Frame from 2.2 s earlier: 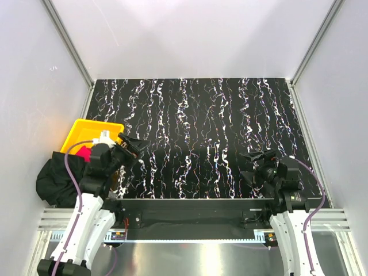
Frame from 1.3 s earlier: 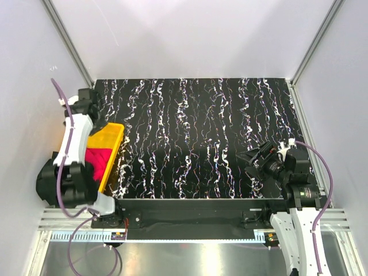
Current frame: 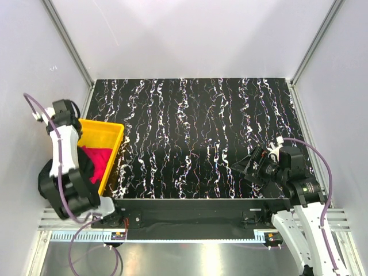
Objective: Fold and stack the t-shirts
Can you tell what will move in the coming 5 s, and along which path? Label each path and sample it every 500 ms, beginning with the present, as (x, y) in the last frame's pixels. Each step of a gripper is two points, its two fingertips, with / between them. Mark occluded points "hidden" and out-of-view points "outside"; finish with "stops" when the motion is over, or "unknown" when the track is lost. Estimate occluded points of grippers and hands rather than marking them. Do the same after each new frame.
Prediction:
black t-shirt: (64, 172) (132, 116) (174, 128) (182, 153) (182, 153) (182, 153) (180, 146) (167, 121) (151, 101) (166, 146) (168, 153)
robot's left gripper: (70, 145)/(70, 145) (110, 59)/(110, 59) (137, 156)/(149, 150) (145, 154)/(157, 150) (169, 110)/(178, 111) (171, 113)/(180, 114) (175, 112)/(175, 112) (160, 71)/(160, 71) (142, 68)/(142, 68) (185, 180)/(185, 180) (183, 159)/(195, 166)
robot's right gripper: (232, 167)/(245, 176) (232, 165)/(244, 175) (230, 163)/(242, 174) (220, 147)/(231, 156) (222, 145)/(229, 149) (220, 143)/(227, 147) (222, 143)/(222, 143) (219, 116)/(219, 116) (216, 124)/(219, 124) (220, 160)/(223, 162) (207, 156)/(214, 160)

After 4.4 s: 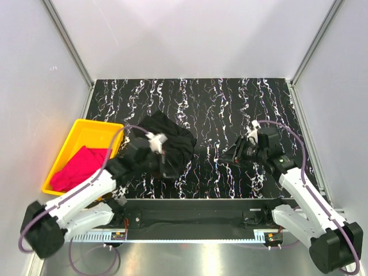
black t-shirt: (165, 144) (168, 151) (170, 157) stops
robot's left gripper: (178, 173)/(178, 173) (189, 162)/(201, 170) (151, 172)/(163, 169) (141, 172)/(150, 166) (146, 169)/(149, 166) (148, 168)/(149, 167) (148, 165)/(148, 165) (148, 163)/(148, 163) stops
robot's right gripper: (219, 157)/(222, 159) (211, 155)/(217, 159) (185, 190)/(193, 188) (185, 193)/(194, 188) (187, 194)/(196, 188) (187, 196)/(194, 190) (184, 192)/(186, 190) (182, 194)/(186, 190) (180, 191)/(185, 187) (177, 194)/(182, 190) (178, 205)/(182, 200)

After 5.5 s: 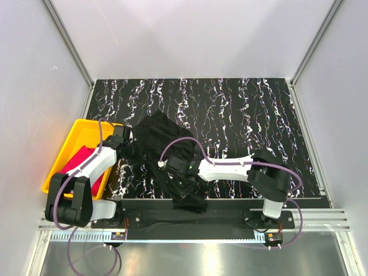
black t-shirt: (168, 157) (165, 154) (105, 127) (121, 139) (180, 140) (203, 144) stops
robot's left gripper: (148, 162)/(149, 161) (141, 135)/(141, 135) (60, 71)/(60, 71) (106, 48)/(106, 48) (200, 95)/(200, 95) (204, 93)/(213, 93) (144, 110)/(155, 107) (149, 144)/(155, 139) (147, 151)/(151, 147) (146, 148)/(147, 148) (144, 145)/(144, 145)
robot's right gripper: (181, 197)/(181, 197) (167, 183)/(167, 183) (128, 161)/(128, 161) (173, 145)/(173, 145) (237, 144)/(237, 144) (255, 147)/(255, 147) (263, 138)/(266, 140) (245, 137)/(260, 148) (245, 149)/(257, 162) (244, 153)/(256, 166) (244, 164)/(254, 173)

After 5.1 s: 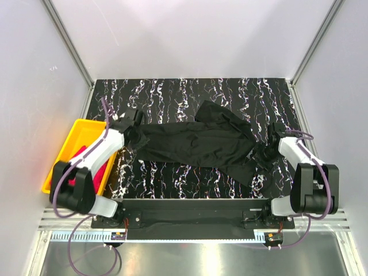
black t-shirt: (203, 143) (201, 145) (201, 145) (201, 147) (200, 150) (198, 151) (195, 148) (193, 158) stops
robot's left gripper: (145, 147)/(145, 147) (143, 166)/(143, 166) (147, 171)/(147, 171) (145, 169)/(145, 169) (134, 152)/(134, 152) (125, 132)/(125, 132) (123, 143)/(123, 143) (131, 143)/(131, 143) (138, 141)/(138, 141) stops
robot's right gripper: (245, 164)/(255, 173) (249, 158)/(258, 165) (252, 167)/(255, 169) (251, 167)/(251, 167) (242, 153)/(242, 153) (242, 139)/(242, 139) (240, 163)/(240, 163) (236, 147)/(236, 147) (239, 146)/(247, 149) (236, 164)/(239, 166) (236, 169)/(241, 172)

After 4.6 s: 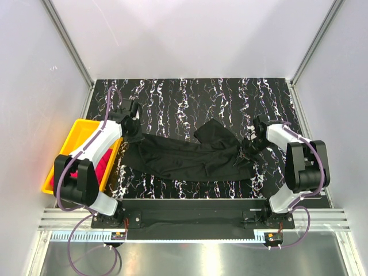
robot's right gripper: (234, 165)/(238, 167) (236, 170)/(242, 173) (235, 170)/(238, 172) (235, 169)/(238, 170) (236, 170)/(236, 170) (233, 169)/(236, 171) (233, 169)/(235, 171) (241, 161)/(248, 165) (237, 169)/(240, 172) (237, 167)/(241, 169) (237, 165)/(240, 167)

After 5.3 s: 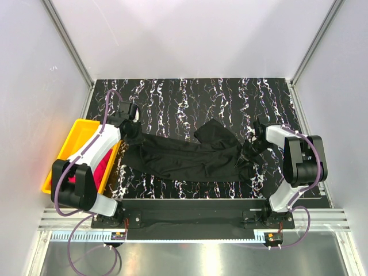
black t-shirt: (193, 156) (193, 158) (196, 152) (201, 129) (197, 102) (197, 135) (197, 157) (199, 153) (200, 148) stops
robot's left gripper: (142, 144)/(142, 144) (142, 144)/(142, 144) (139, 139)/(139, 139) (127, 98)/(127, 98) (97, 85)/(97, 85) (70, 84)/(70, 84) (133, 93)/(133, 93) (149, 103)/(149, 103) (147, 102)/(147, 102) (149, 111)/(149, 111) (148, 116)/(148, 116)
robot's right gripper: (236, 167)/(238, 168) (235, 171)/(235, 171) (235, 146)/(235, 146) (266, 80)/(266, 80) (300, 74)/(300, 74) (322, 89)/(322, 89) (270, 85)/(270, 85) (253, 96)/(253, 96) (251, 101)/(251, 101) (252, 113)/(252, 113) (251, 120)/(251, 120)

